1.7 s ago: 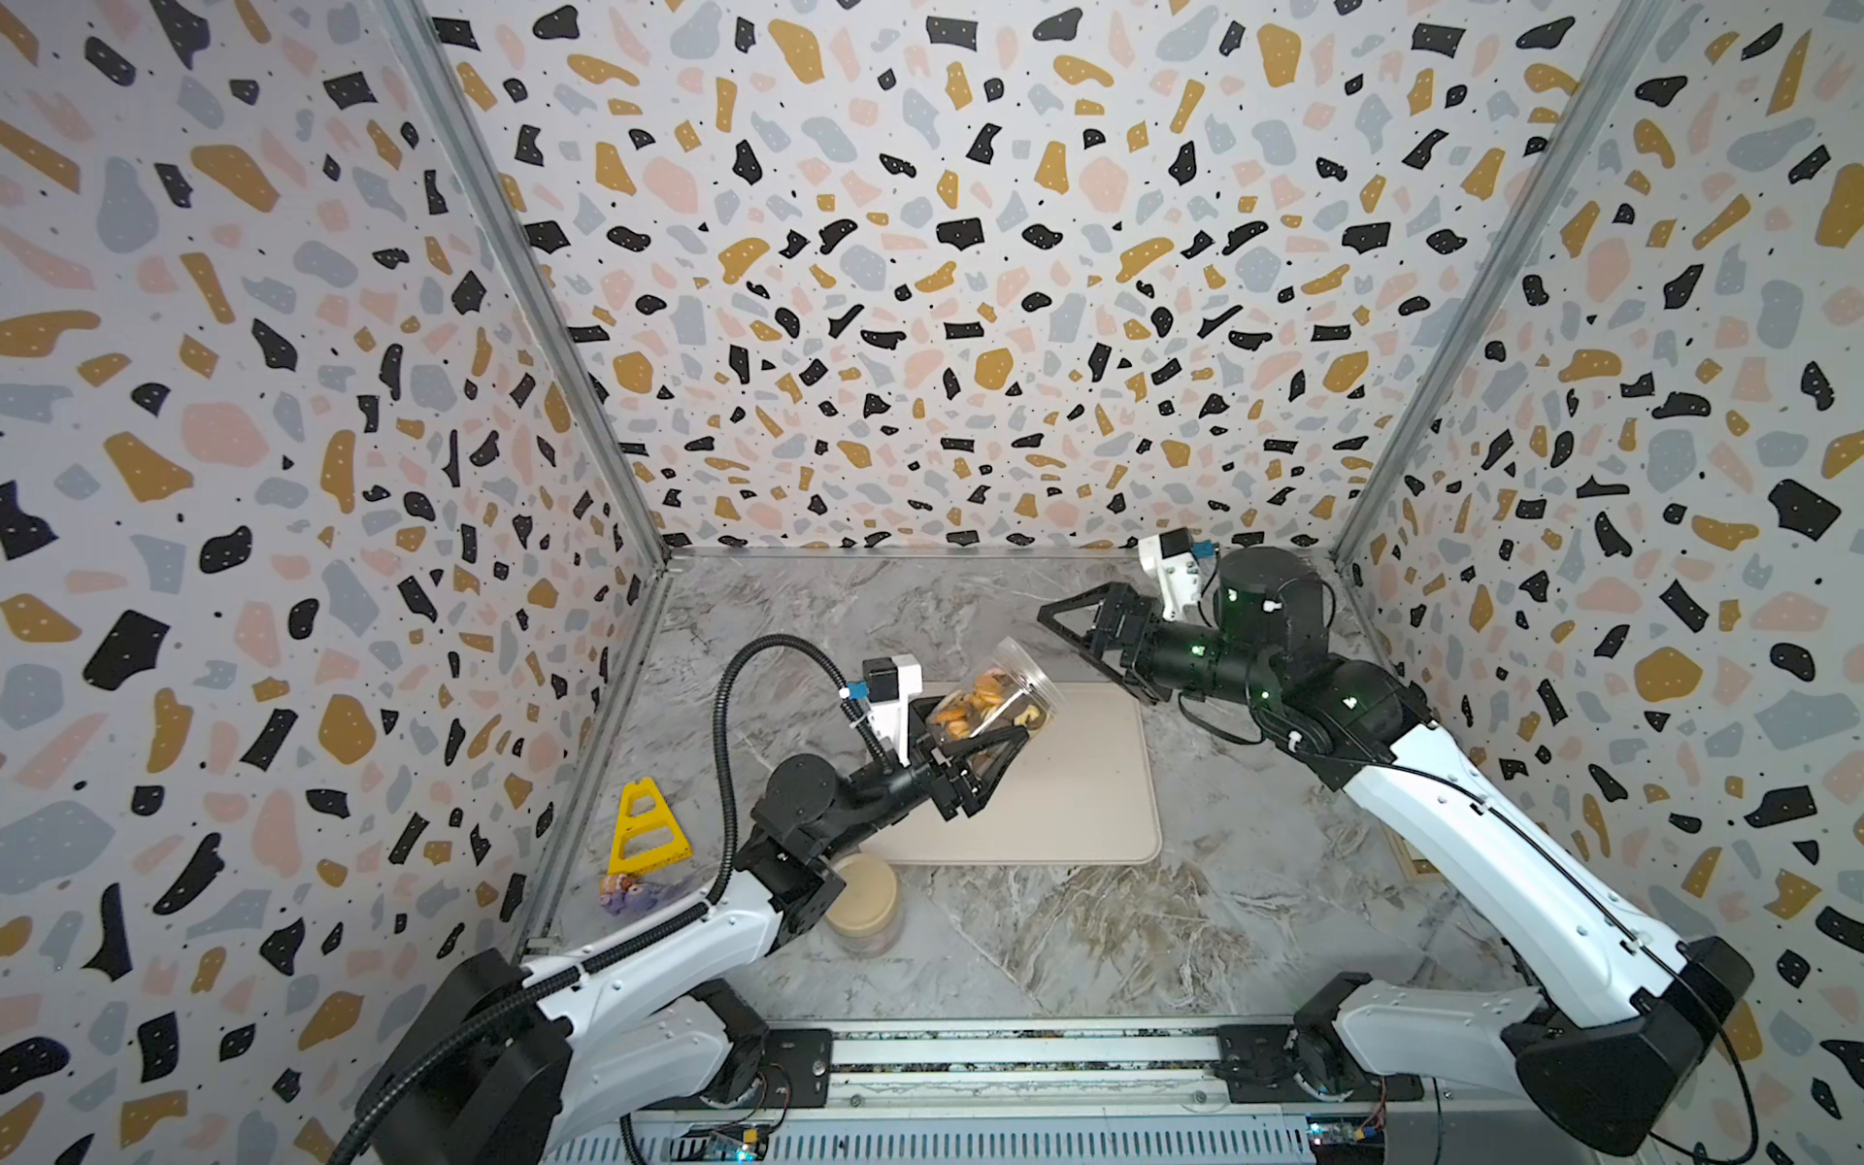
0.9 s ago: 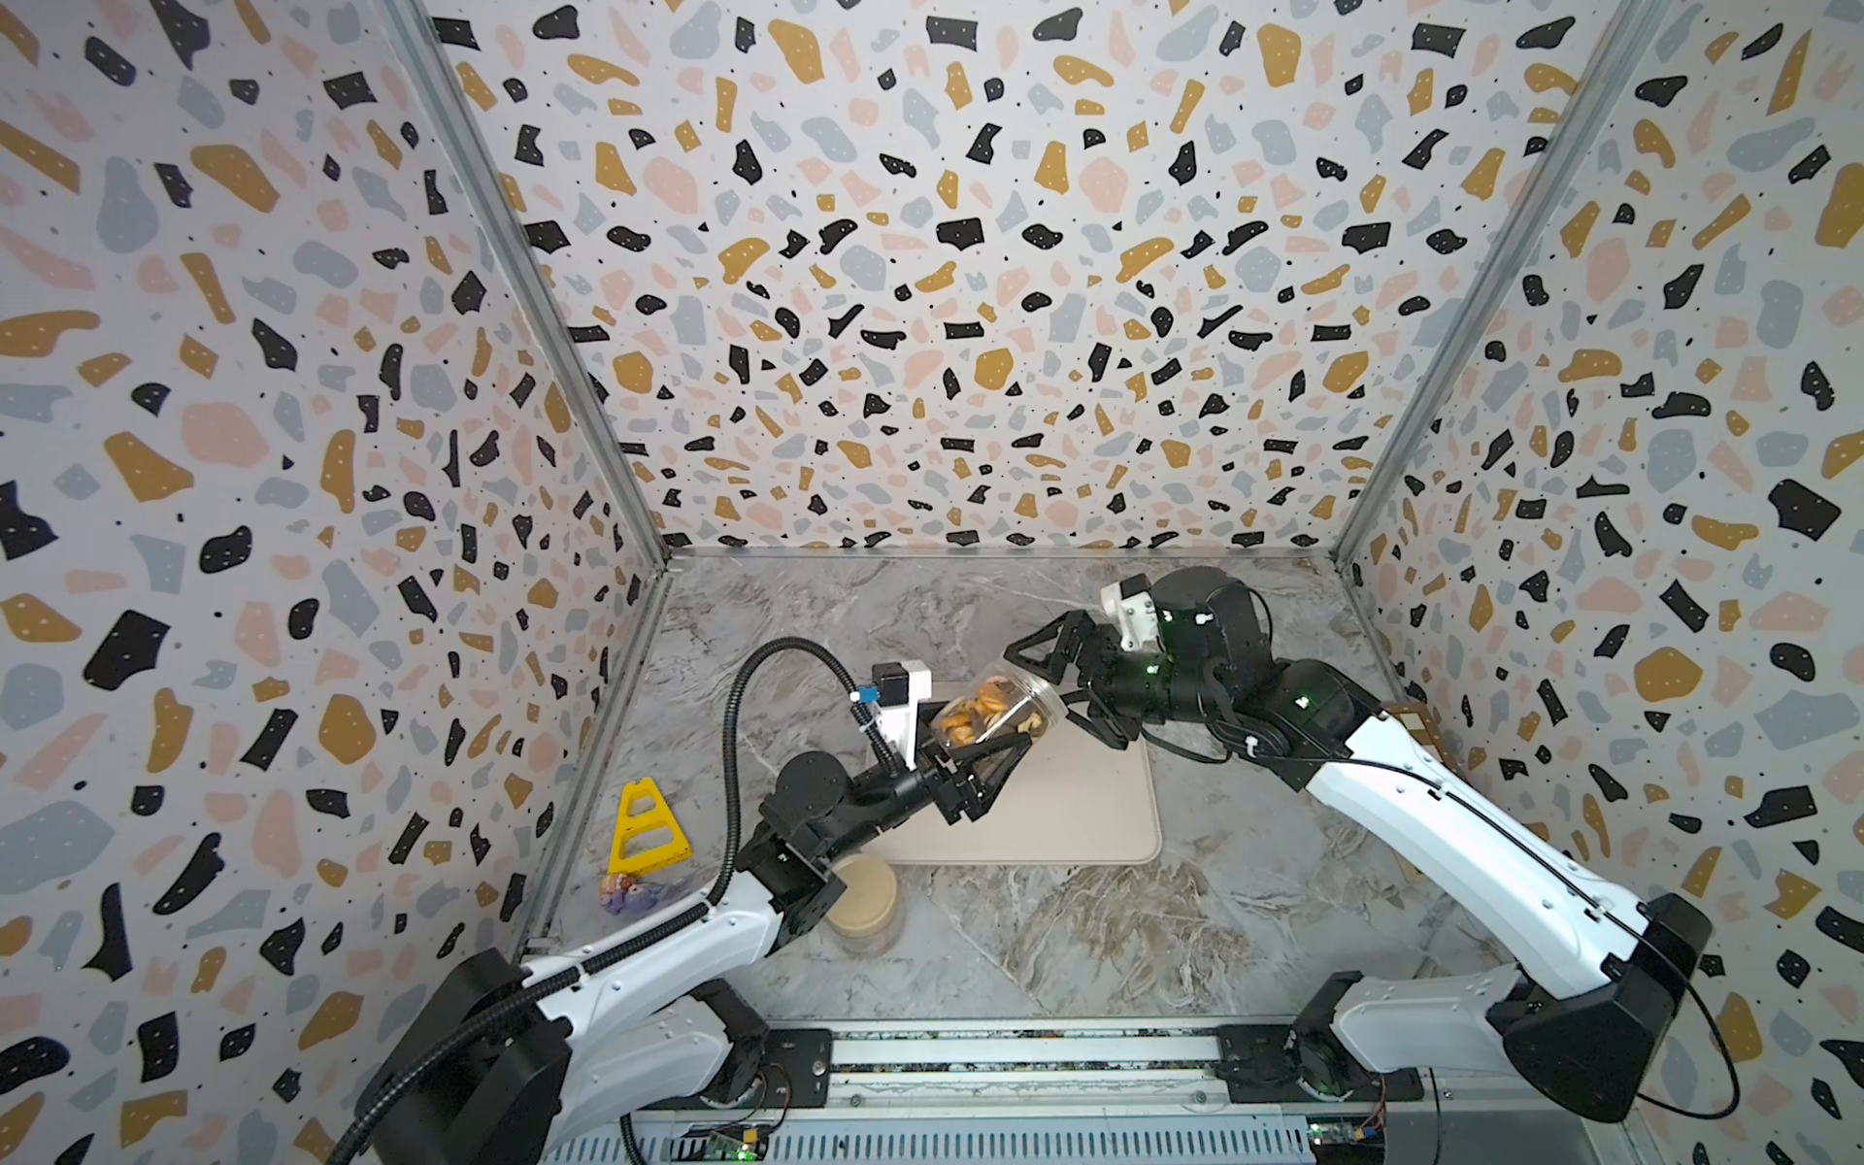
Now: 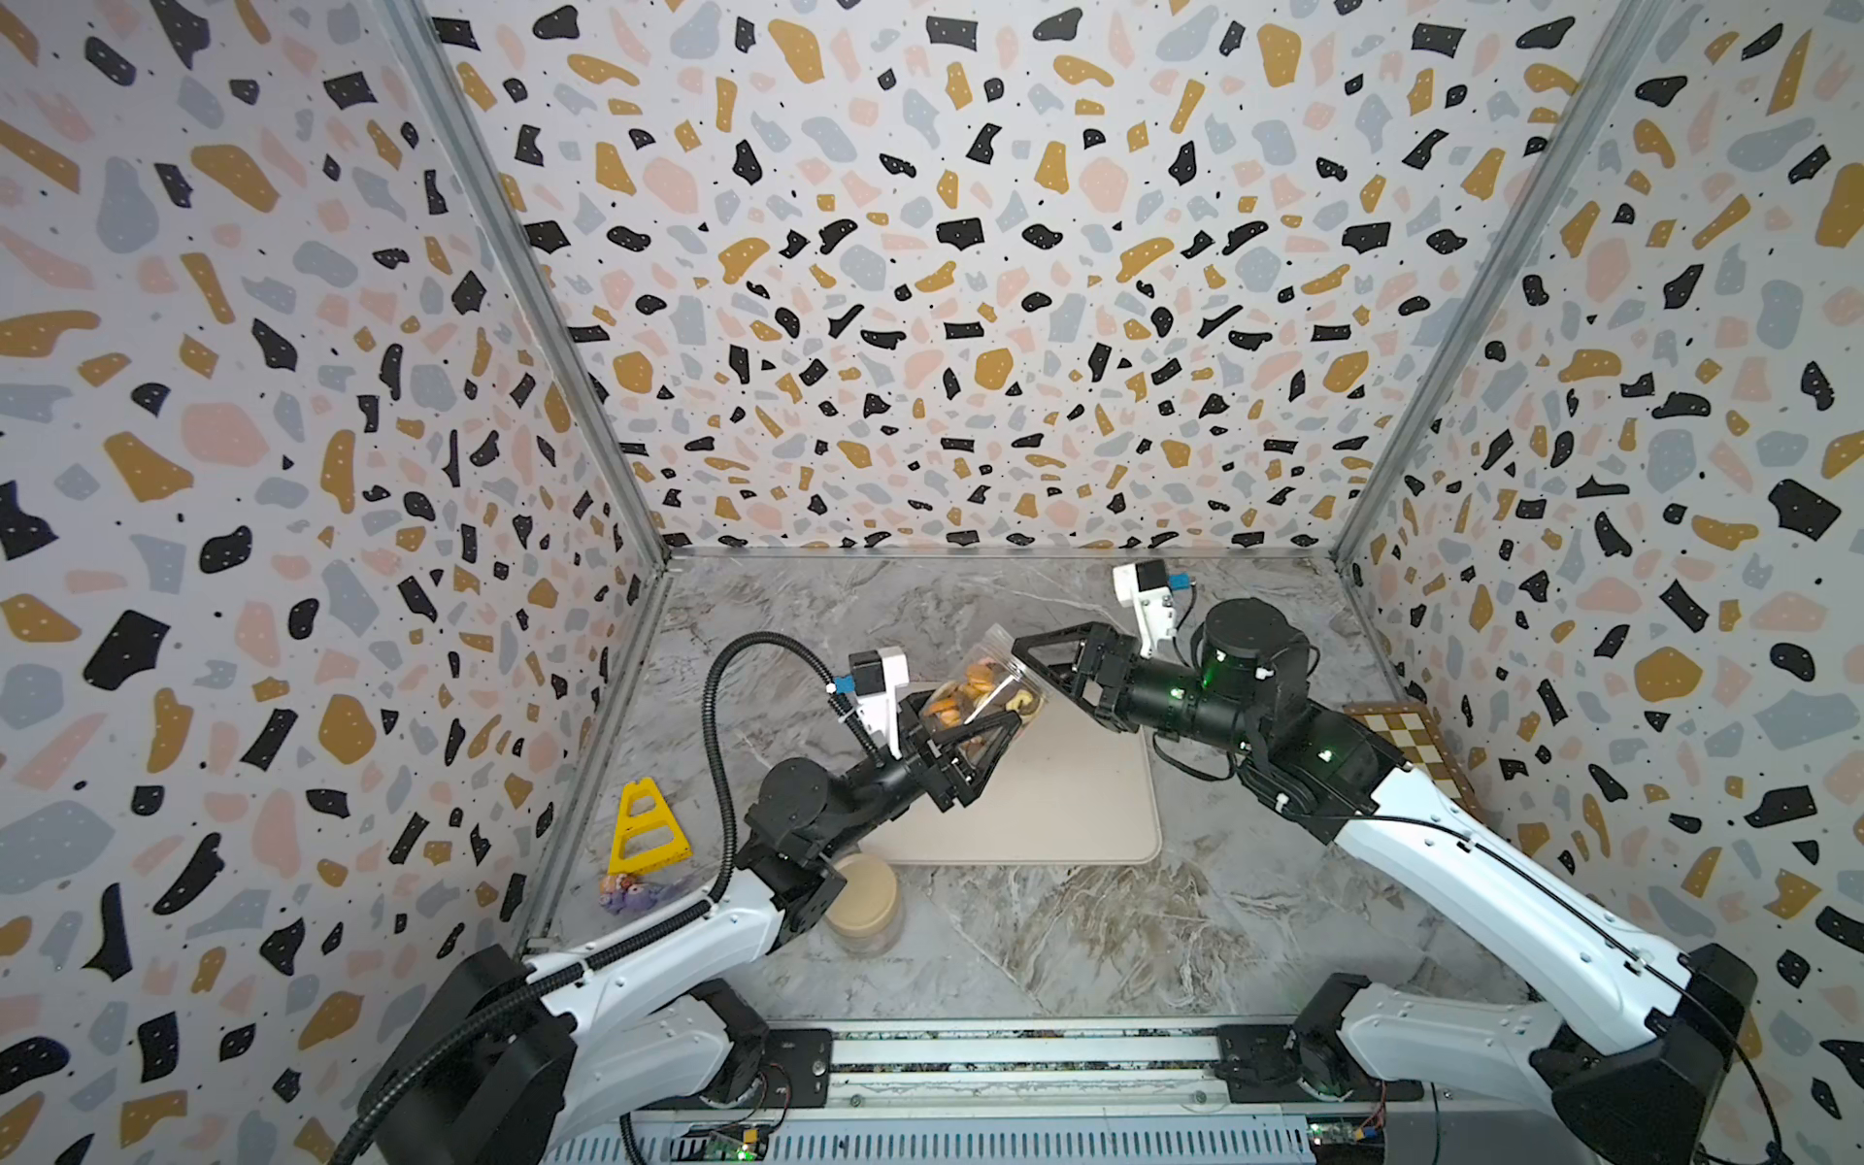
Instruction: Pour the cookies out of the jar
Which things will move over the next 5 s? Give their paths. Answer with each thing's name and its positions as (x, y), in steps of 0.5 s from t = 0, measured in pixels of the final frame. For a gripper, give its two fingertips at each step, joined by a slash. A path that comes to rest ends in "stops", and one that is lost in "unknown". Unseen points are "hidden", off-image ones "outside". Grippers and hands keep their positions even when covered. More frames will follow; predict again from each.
robot's right gripper: (1015, 646)/(1045, 672) (1004, 643)/(1038, 669) (1003, 654)/(1040, 691) (993, 652)/(1023, 669) (1021, 662)/(1035, 650) (1139, 628)/(1183, 648) (1224, 751)/(1282, 785) (1230, 760)/(1297, 793) (1241, 721)/(1310, 758) (1163, 677)/(1233, 699) (1173, 705)/(1244, 726)

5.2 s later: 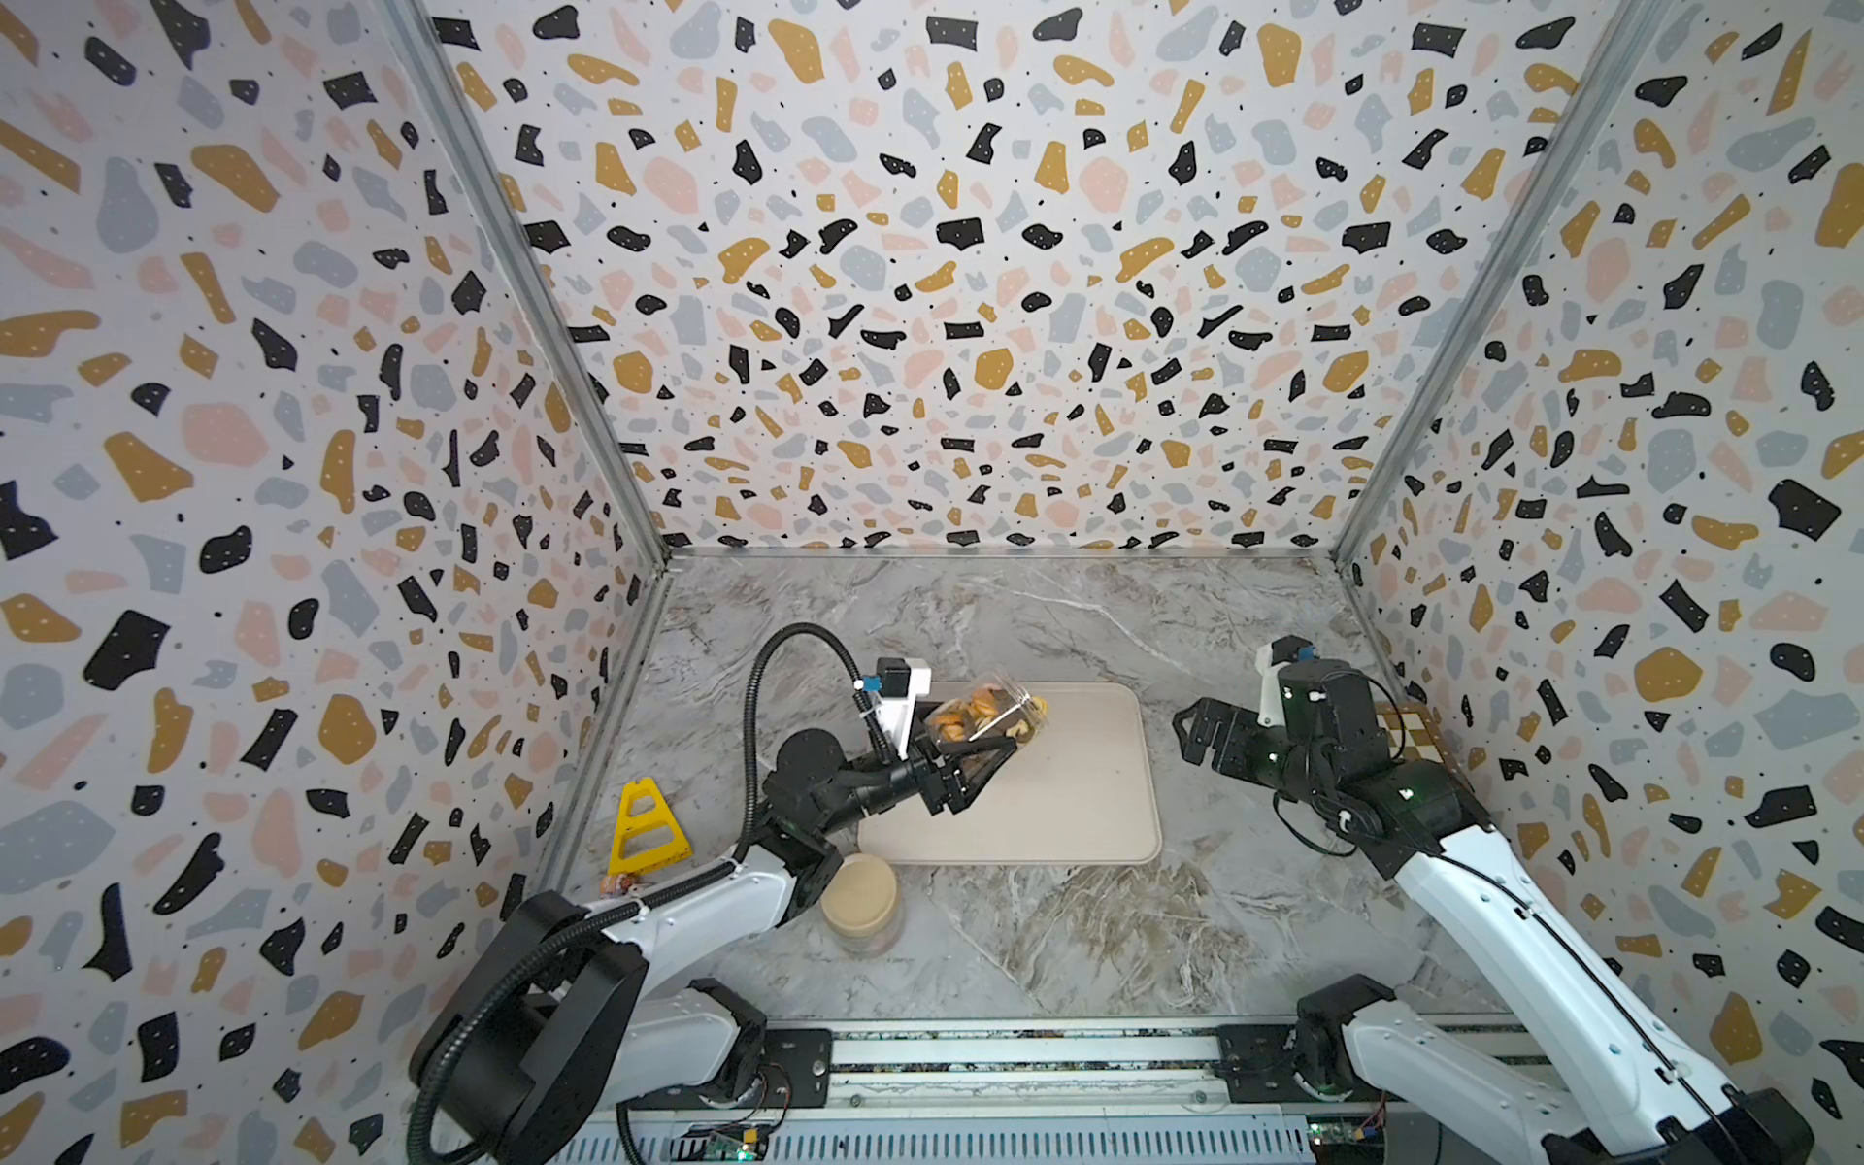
clear open jar: (984, 716) (997, 725) (1009, 735) (1021, 747) (1025, 758) (1032, 760) stops
orange and brown cookies: (984, 722) (997, 731) (1010, 742) (1023, 755) (1042, 770) (1048, 772) (1053, 773) (1057, 777) (1066, 777) (1076, 775) (1082, 775)
robot's left gripper: (987, 715)/(1014, 747) (999, 730)/(1025, 760) (1012, 737)/(1036, 765) (1015, 749)/(1045, 775) (1020, 768)/(1052, 792) (1021, 767)/(1056, 789) stops
robot's right gripper: (1177, 719)/(1248, 741) (1191, 725)/(1261, 751) (1203, 728)/(1272, 755) (1207, 736)/(1276, 765) stops

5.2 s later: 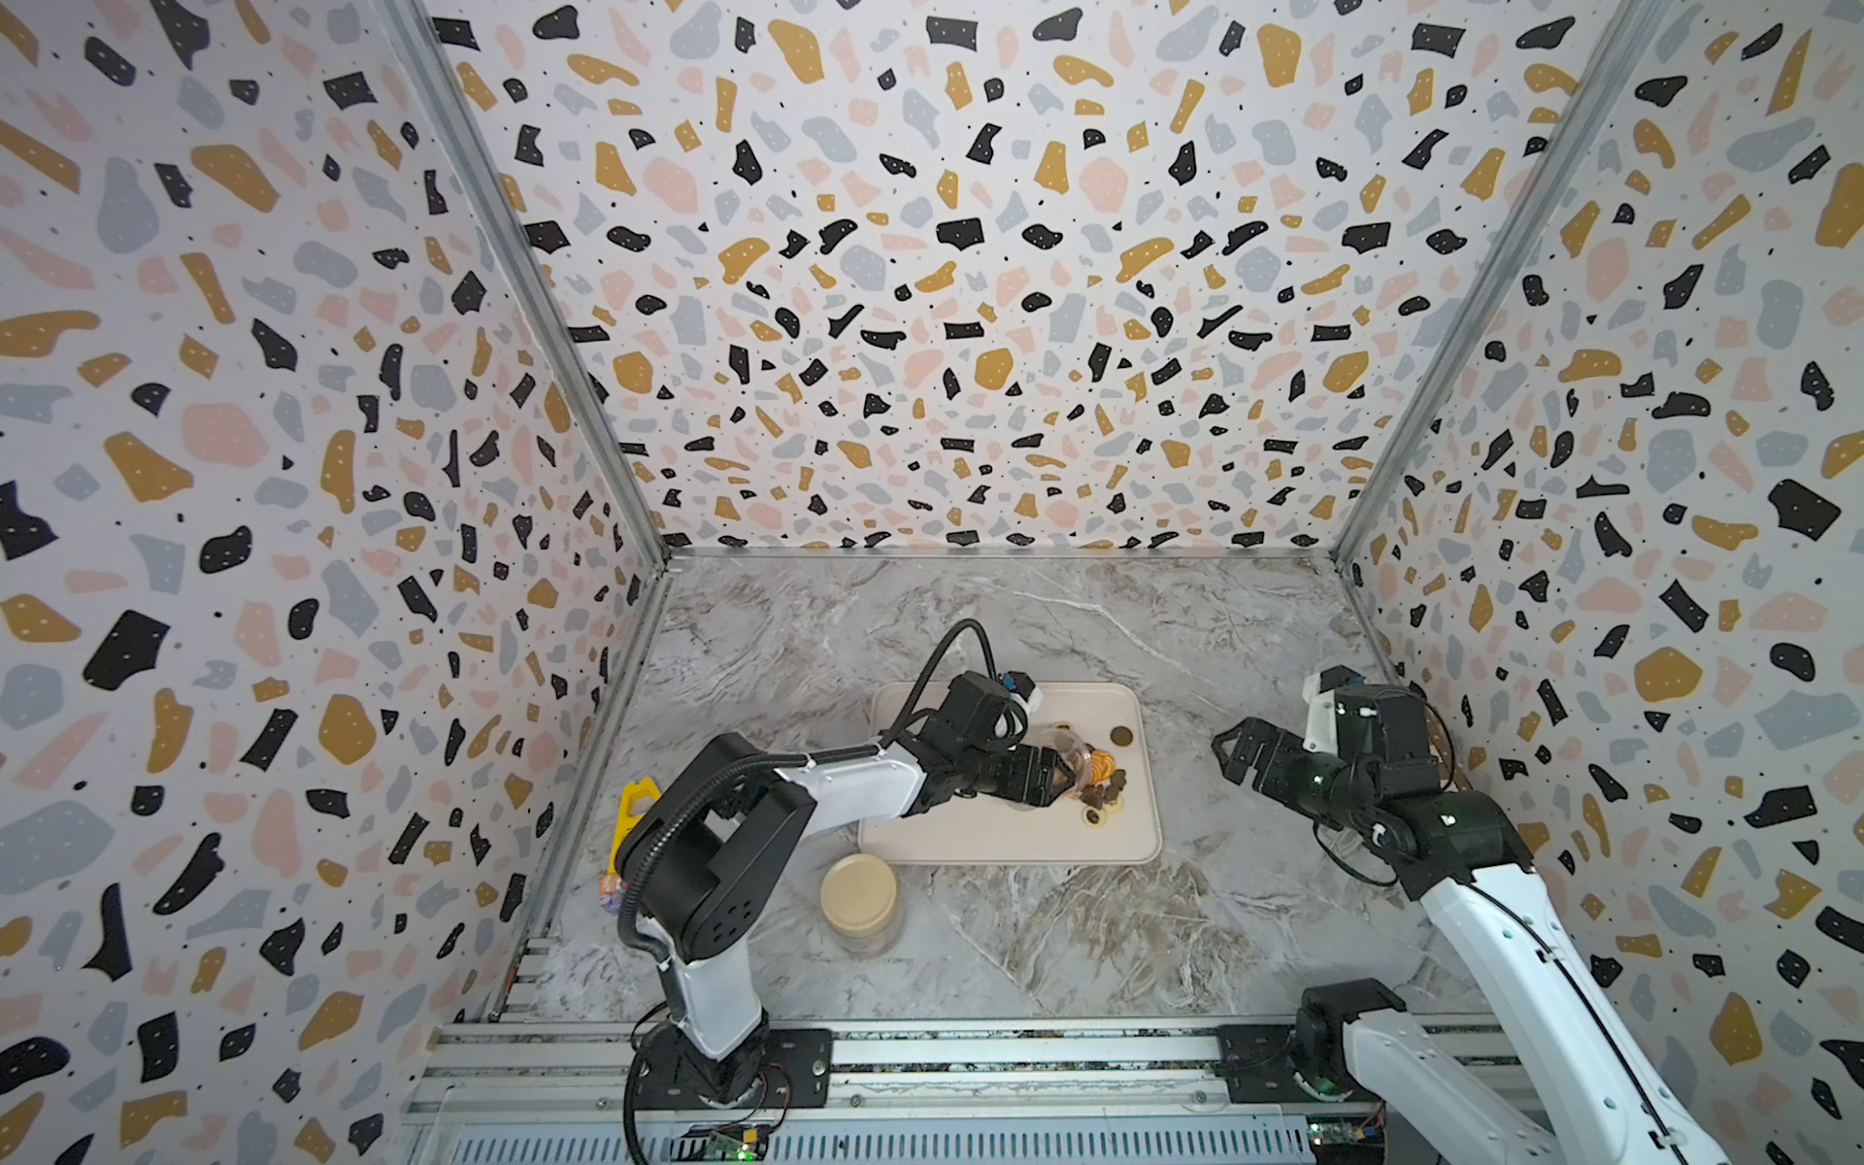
clear open jar: (1046, 757) (1044, 746) (1045, 743) (1051, 749) (1049, 759) (1051, 751) (1056, 739) (1063, 733) (1075, 738) (1085, 746) (1089, 760)
robot's left gripper: (1027, 773)/(1073, 783) (1026, 764)/(1075, 769) (1020, 764)/(1072, 768) (1024, 768)/(1078, 773) (1022, 782)/(1077, 787) (1023, 775)/(1080, 781) (1022, 783)/(1078, 791) (1033, 759)/(1090, 766) (1044, 774)/(1101, 786) stops

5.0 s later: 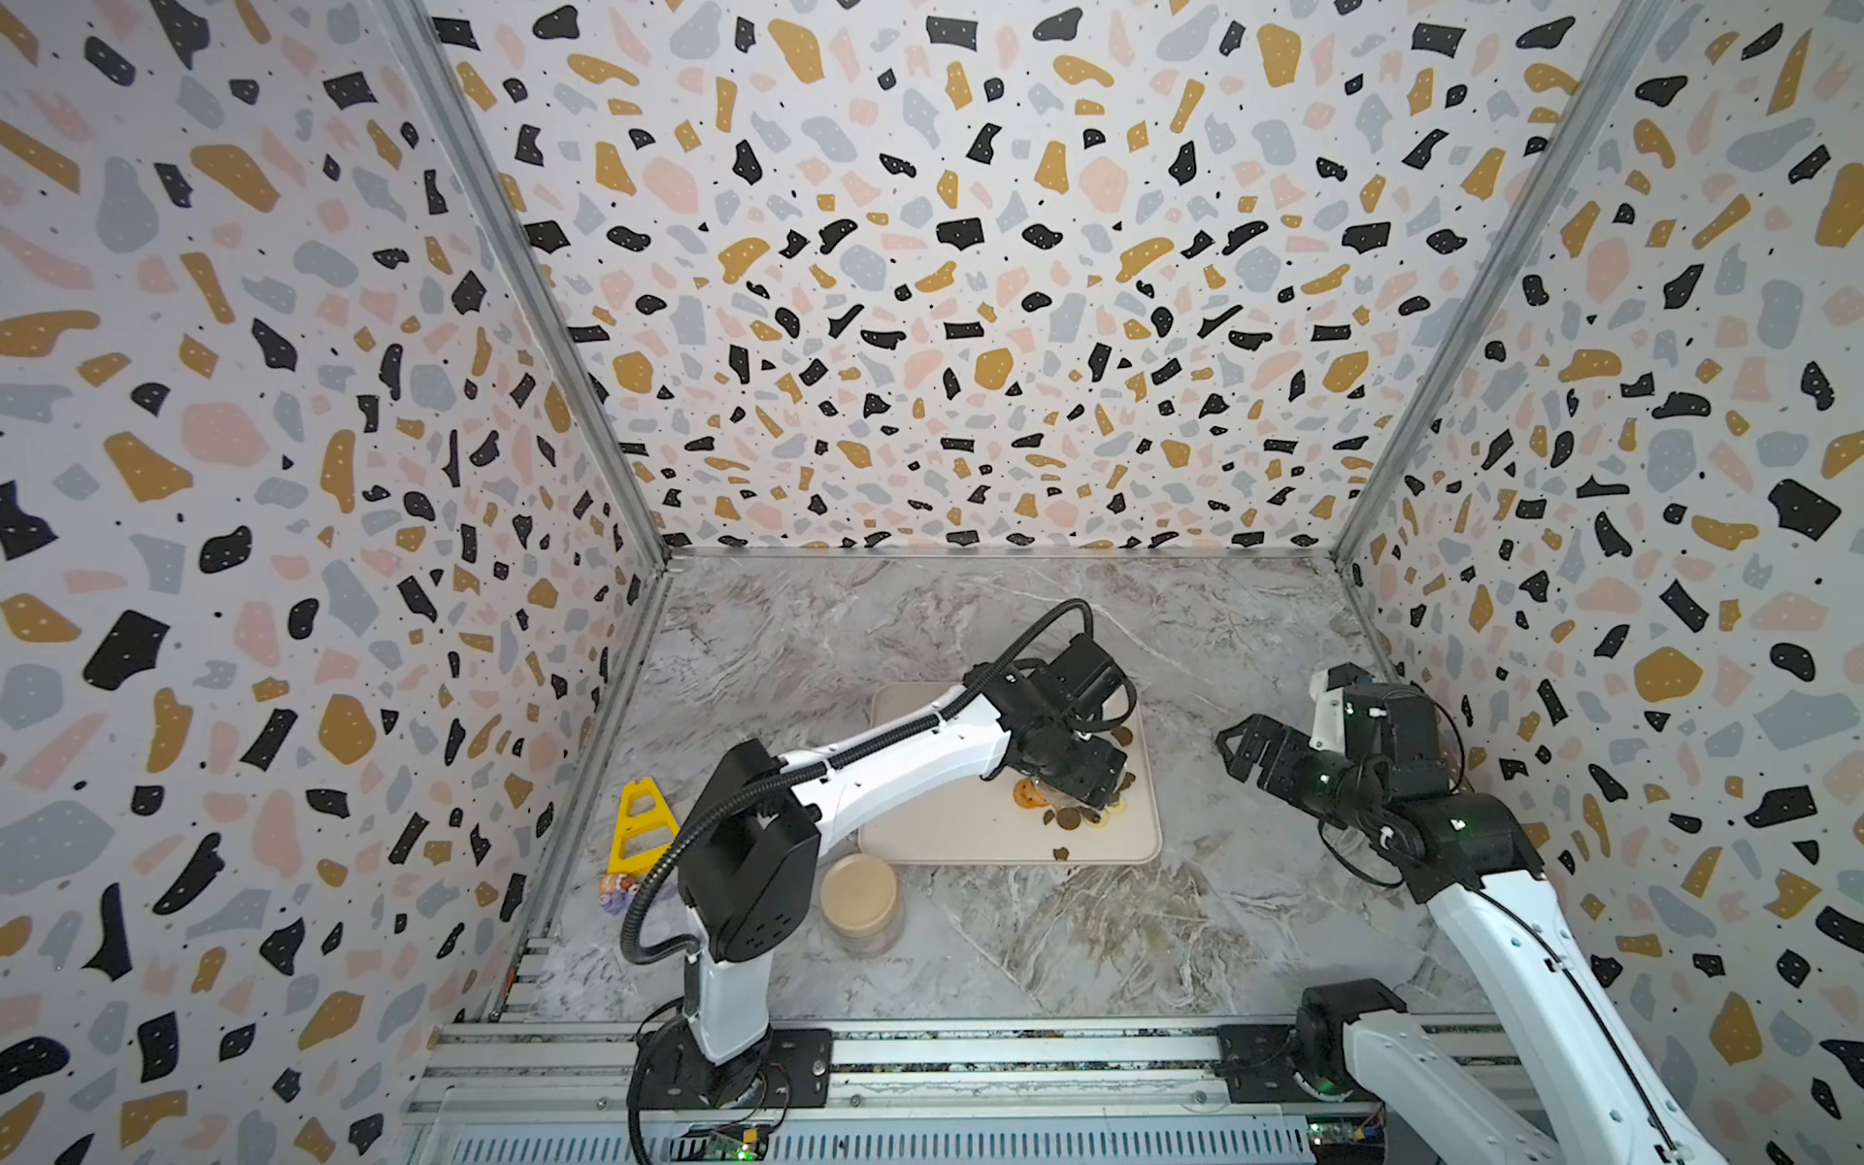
clear open jar: (1089, 760) (1084, 750) (1084, 739) (1072, 751) (1074, 733) (1076, 700) stops
robot's left gripper: (1055, 763)/(1112, 790) (1045, 739)/(1105, 763) (1058, 735)/(1119, 754) (1021, 800)/(1078, 819) (1051, 713)/(1109, 731) (1076, 705)/(1111, 729) (1094, 689)/(1116, 717) (1101, 694)/(1121, 721) stops
robot's right gripper: (1219, 738)/(1285, 771) (1222, 734)/(1288, 767) (1223, 736)/(1290, 769) (1226, 730)/(1293, 763) (1213, 683)/(1268, 711) (1179, 648)/(1194, 681) (1114, 670)/(1129, 704) (1087, 662)/(1107, 697) stops

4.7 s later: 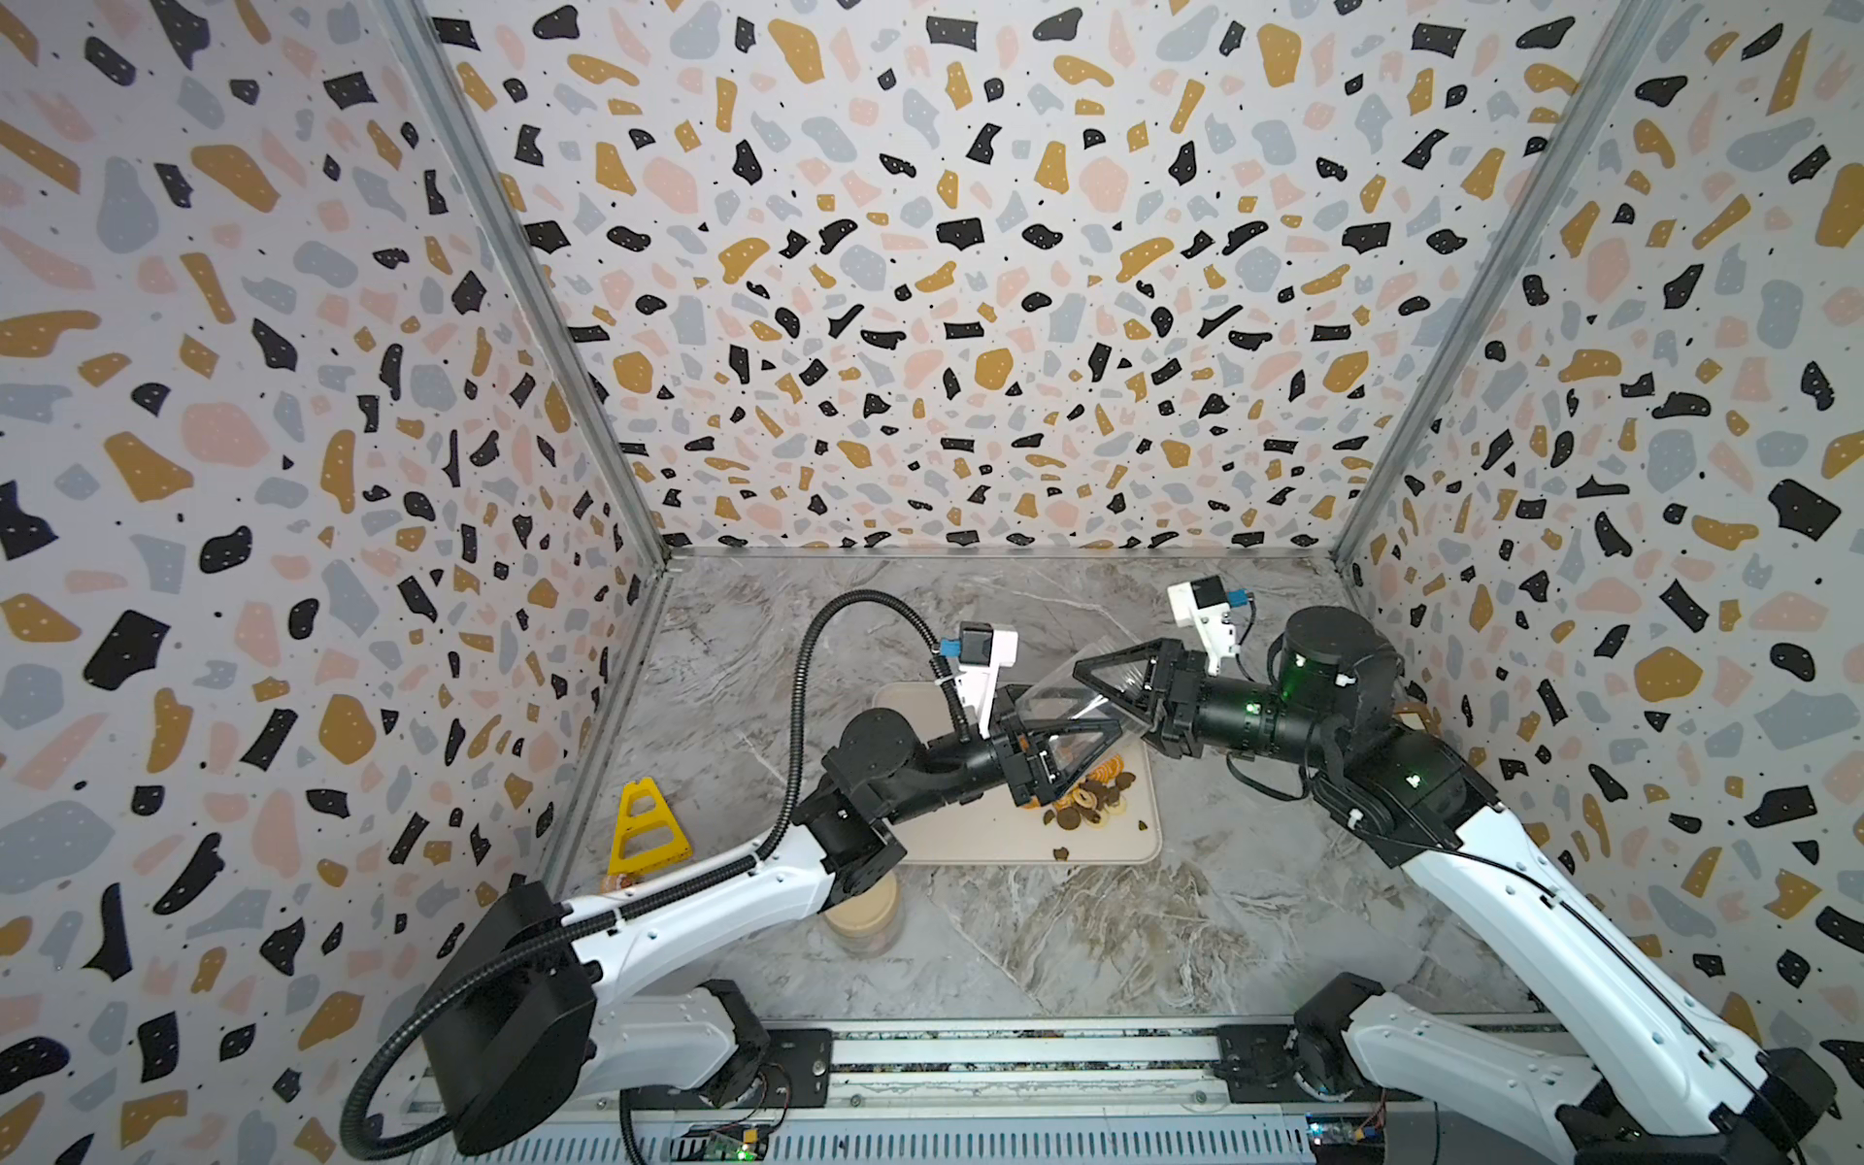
clear open jar: (1075, 693) (1078, 690) (1143, 701) (1236, 747) (1252, 785) (1261, 801) (1261, 801) (1261, 801) hidden (1261, 801) (1261, 801)
robot's left gripper: (1092, 698)/(1116, 727) (1088, 697)/(1120, 735) (1031, 720)/(1074, 766) (833, 768)/(908, 784) (829, 789)/(909, 800) (850, 813)/(928, 822) (850, 814)/(930, 822) (829, 811)/(911, 812) (808, 805)/(890, 796) (792, 810)/(871, 790) (785, 857)/(857, 825)
robot's right gripper: (1077, 668)/(1097, 698) (1078, 666)/(1098, 697) (1150, 642)/(1178, 676) (1211, 753)/(1267, 785) (1235, 795)/(1296, 828) (1232, 777)/(1298, 810) (1226, 781)/(1299, 814) (1232, 738)/(1307, 771) (1143, 762)/(1217, 776) (1020, 830)/(1095, 813) (954, 864)/(1033, 830)

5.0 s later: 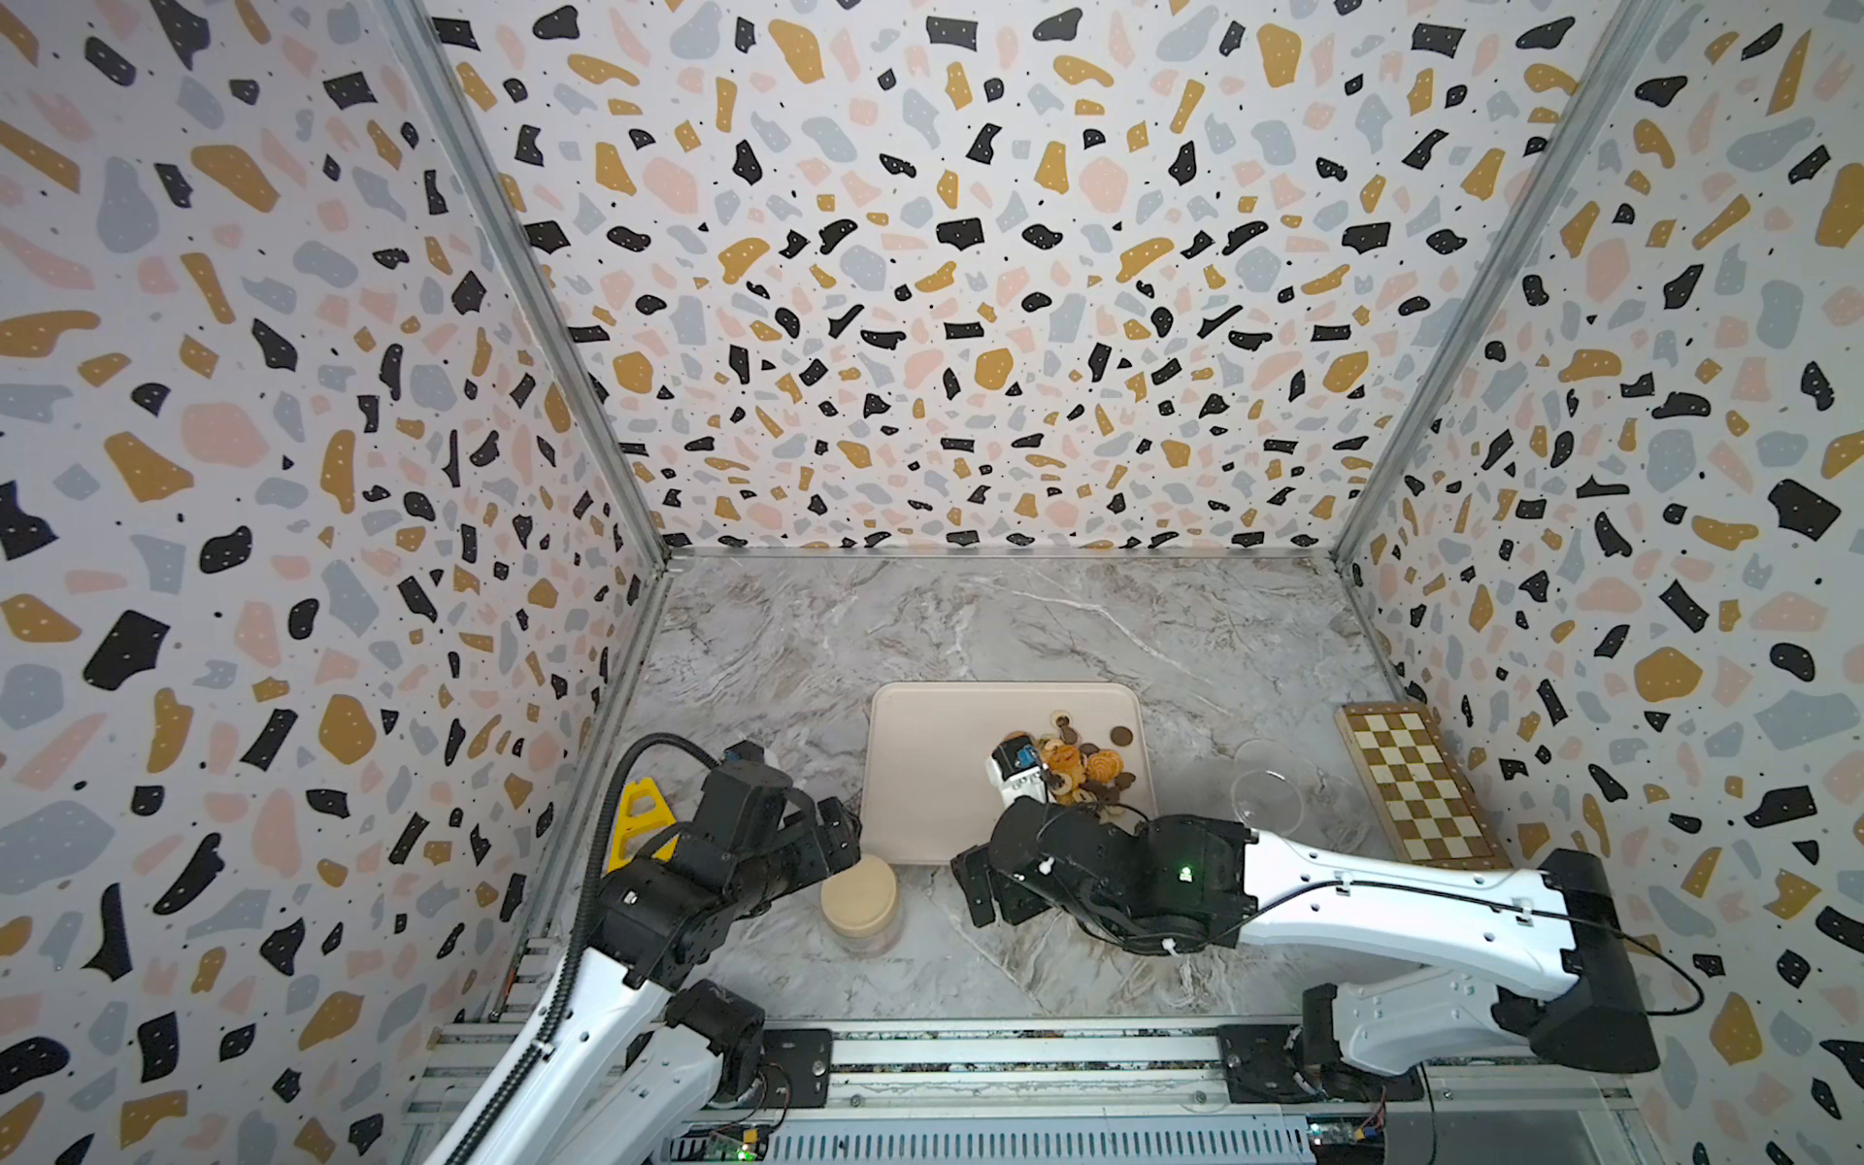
jar with tan lid: (862, 903) (862, 903) hidden hidden hidden (1014, 776) (1021, 787) (1028, 798) (996, 798) stops
robot's left gripper: (785, 857)/(857, 825) (765, 886)/(829, 834) (758, 904)/(797, 840) (764, 905)/(801, 841) (781, 874)/(813, 816) (890, 753)/(918, 733) (975, 786)/(1021, 835) (1004, 778)/(1043, 853) (1002, 764)/(1037, 844) (998, 762)/(1029, 832) (996, 762)/(1028, 832)
robot's right gripper: (955, 864)/(1033, 830) (848, 919)/(923, 866) (815, 925)/(884, 864) (832, 926)/(891, 874) (894, 869)/(960, 828) (1040, 742)/(1104, 738) (1070, 735)/(1118, 742) (1018, 783)/(1058, 784) (987, 792)/(1020, 798) (980, 782)/(1010, 792) (978, 780)/(1010, 791)

